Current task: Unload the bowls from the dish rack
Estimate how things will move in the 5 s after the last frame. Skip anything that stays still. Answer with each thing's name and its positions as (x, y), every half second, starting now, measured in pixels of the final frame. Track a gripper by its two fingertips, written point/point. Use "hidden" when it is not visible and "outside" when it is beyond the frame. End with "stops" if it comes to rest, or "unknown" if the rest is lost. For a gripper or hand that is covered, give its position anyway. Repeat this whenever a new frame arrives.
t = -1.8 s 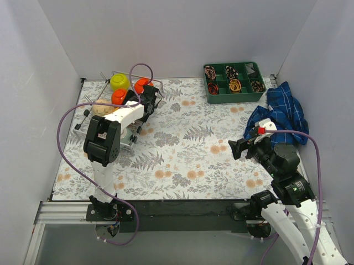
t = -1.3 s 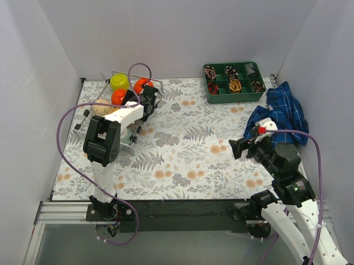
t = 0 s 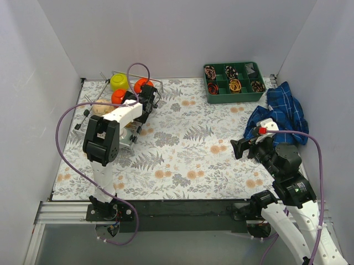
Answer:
yellow bowl: (123, 116) (123, 116) (123, 117) (124, 117) (125, 114) (133, 106) (160, 110) (182, 118) (190, 122) (200, 123) (212, 119)
robot's left gripper: (119, 112)/(135, 120) (118, 113)/(133, 119) (119, 113)/(133, 119) (122, 112)/(135, 117) (123, 109)/(135, 113) (126, 101)/(141, 101) (154, 103)/(166, 99) (174, 120)/(181, 115) (183, 123)/(188, 119) (168, 118)/(182, 114) (135, 115)/(156, 114)
robot's right gripper: (231, 139)/(251, 131) (232, 139)/(252, 131) (232, 139)/(252, 131) (232, 139)/(252, 131) (224, 143)/(241, 132) (212, 143)/(226, 132) (203, 131)/(216, 124) (197, 119)/(209, 118) (195, 120)/(198, 120) (211, 122)/(211, 122) (227, 118)/(227, 118)

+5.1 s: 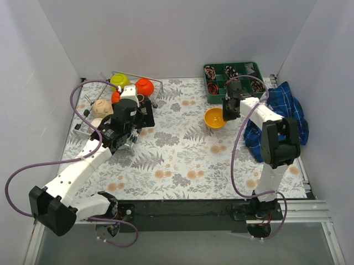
pale green bowl: (120, 138) (120, 138) (120, 138) (120, 138) (120, 138) (121, 138) (123, 134) (123, 126) (121, 122) hidden hidden
robot's left gripper: (131, 117)/(152, 115) (128, 118)/(149, 117) (128, 112)/(149, 111) (115, 114)/(135, 111) (110, 107)/(128, 101) (114, 136)/(133, 128) (117, 131)/(134, 123) (116, 120)/(134, 113) (115, 109)/(134, 105) (118, 123)/(137, 122) (117, 136)/(135, 133)
robot's right gripper: (226, 119)/(226, 119) (218, 120)/(222, 120) (218, 115)/(234, 115) (215, 129)/(231, 127) (213, 132)/(228, 130) (213, 138)/(228, 135) (214, 140)/(228, 137) (215, 140)/(229, 137) (216, 141)/(230, 138) (216, 145)/(231, 142) (216, 147)/(230, 144)

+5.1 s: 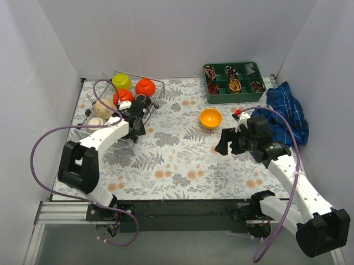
robot's left gripper: (117, 140)/(136, 135) (116, 143)/(136, 139) (114, 129)/(134, 130) (117, 128)/(134, 132) (115, 128)/(132, 133) (115, 129)/(132, 134) (115, 129)/(132, 134) (119, 128)/(131, 132) (123, 126)/(133, 129) (129, 120)/(135, 122) (124, 127)/(133, 127)

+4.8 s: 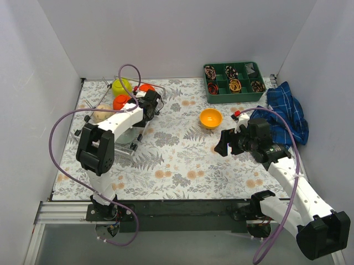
pale green bowl: (124, 133) (124, 135) (124, 136) (125, 131) (126, 128) (127, 128) (129, 122) (137, 115) (146, 114) (166, 120) (197, 130)
robot's left gripper: (126, 125)/(133, 125) (124, 126)/(138, 125) (112, 131)/(126, 126) (118, 130)/(126, 126) (118, 118)/(126, 114) (121, 121)/(129, 118) (120, 117)/(129, 113) (127, 111)/(135, 106) (137, 114)/(143, 108) (141, 115)/(144, 111) (120, 117)/(137, 108)
robot's right gripper: (215, 148)/(229, 144) (215, 148)/(229, 144) (215, 148)/(229, 144) (215, 149)/(229, 144) (215, 149)/(229, 145) (215, 149)/(229, 144) (204, 142)/(215, 139) (174, 125)/(181, 122) (154, 116)/(158, 114) (152, 118)/(152, 118) (179, 129)/(179, 129)

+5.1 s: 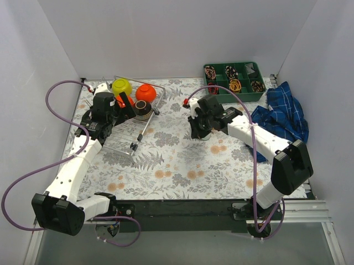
pale green bowl: (205, 132) (224, 139) (224, 141) (224, 141) (224, 141) hidden hidden hidden hidden hidden hidden
robot's left gripper: (114, 118)/(133, 110) (108, 119)/(129, 113) (110, 120)/(131, 115) (113, 117)/(133, 114) (99, 124)/(118, 120) (92, 133)/(110, 134) (89, 132)/(106, 137) (91, 127)/(107, 133) (91, 128)/(106, 136) (94, 129)/(105, 135) (100, 129)/(112, 134)
robot's right gripper: (193, 135)/(193, 135) (217, 144)/(217, 144) (210, 150)/(221, 140) (206, 140)/(220, 130) (202, 150)/(214, 140) (202, 155)/(213, 143) (201, 155)/(213, 144) stops

